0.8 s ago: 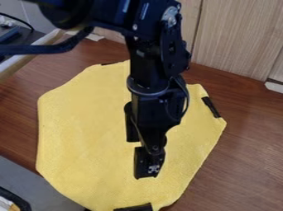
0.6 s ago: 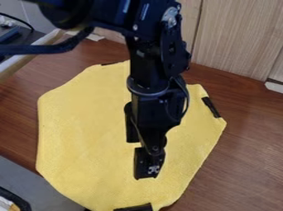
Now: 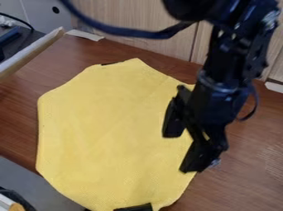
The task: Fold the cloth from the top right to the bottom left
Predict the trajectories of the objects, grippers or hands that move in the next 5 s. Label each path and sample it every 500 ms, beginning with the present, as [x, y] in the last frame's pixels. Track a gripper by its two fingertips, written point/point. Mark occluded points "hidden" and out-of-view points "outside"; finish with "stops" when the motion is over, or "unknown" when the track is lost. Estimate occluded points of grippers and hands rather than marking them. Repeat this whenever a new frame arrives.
yellow cloth: [124, 133] [124, 133] [124, 133] [124, 133] [124, 133] [125, 134] [122, 137] [113, 139] [104, 142] [98, 143] [95, 142]
black robot gripper: [171, 136]/[188, 171] [191, 128]/[210, 161] [200, 121]/[222, 148] [206, 121]/[225, 141] [208, 125]/[219, 138] [210, 128]/[214, 133] [197, 127]/[202, 131] [164, 121]/[168, 124] [131, 114]/[135, 117] [107, 116]/[114, 120] [90, 122]/[101, 130]

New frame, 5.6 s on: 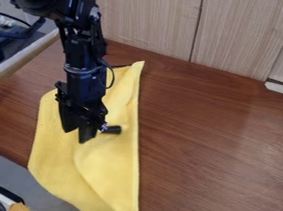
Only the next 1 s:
black robot gripper: [69, 130]/[85, 141] [70, 114]/[91, 131] [71, 94]/[95, 115]

